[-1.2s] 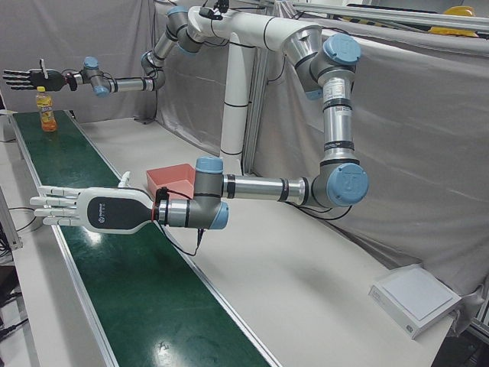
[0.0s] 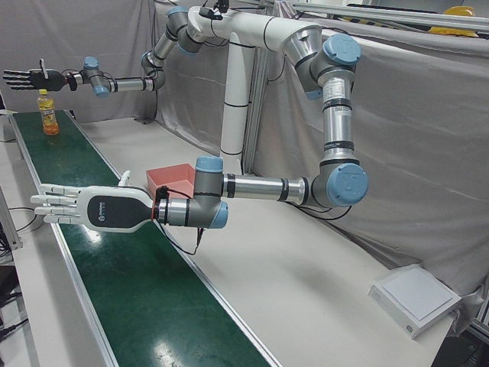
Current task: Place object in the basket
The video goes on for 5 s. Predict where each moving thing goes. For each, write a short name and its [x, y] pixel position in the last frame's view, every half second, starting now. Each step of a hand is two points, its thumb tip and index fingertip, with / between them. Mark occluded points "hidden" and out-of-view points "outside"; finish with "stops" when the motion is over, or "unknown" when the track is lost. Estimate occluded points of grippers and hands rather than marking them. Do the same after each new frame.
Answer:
orange drink bottle with yellow cap: [47, 113] [48, 114] [49, 116] [50, 117] [51, 119] [52, 120] [53, 122] [54, 123] [55, 124] stops

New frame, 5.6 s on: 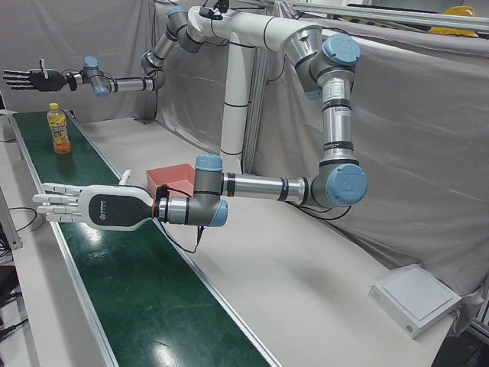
orange drink bottle with yellow cap: [59, 130] [60, 132] [61, 133] [62, 135] [63, 136] [64, 138] [66, 140] [67, 142] [68, 144] [69, 146] [71, 148]

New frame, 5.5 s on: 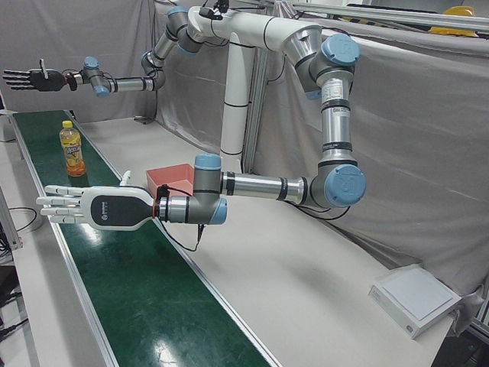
orange drink bottle with yellow cap: [72, 150] [73, 152] [75, 154] [76, 157] [78, 159] [79, 162] [81, 164] [83, 166] [84, 169] [86, 171] [88, 172]
right robot hand: [128, 172]/[45, 188] [127, 171]/[44, 188] [126, 170]/[43, 188] [124, 168]/[43, 186] [124, 164]/[45, 179] [123, 162]/[46, 177] [122, 162]/[47, 176] [120, 159]/[45, 172] [116, 154]/[41, 163] [113, 150]/[39, 159] [108, 150]/[45, 158]

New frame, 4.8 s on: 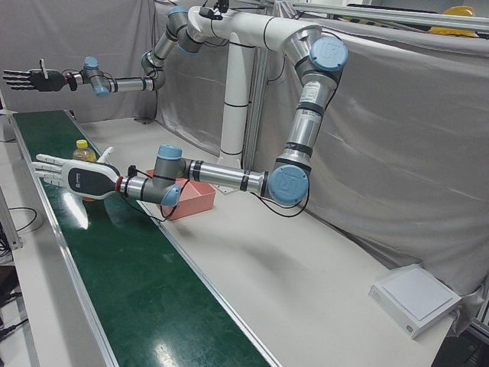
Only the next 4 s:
orange drink bottle with yellow cap: [86, 172] [90, 173] [93, 174] [105, 161] [118, 151] [136, 151] [154, 150] [171, 170] [183, 191]
right robot hand: [112, 148]/[37, 157] [105, 152]/[52, 159] [99, 156]/[66, 161] [111, 145]/[81, 147] [125, 136]/[98, 138] [143, 136]/[118, 138] [161, 136]/[138, 138] [174, 141]/[141, 142] [183, 145]/[138, 145]

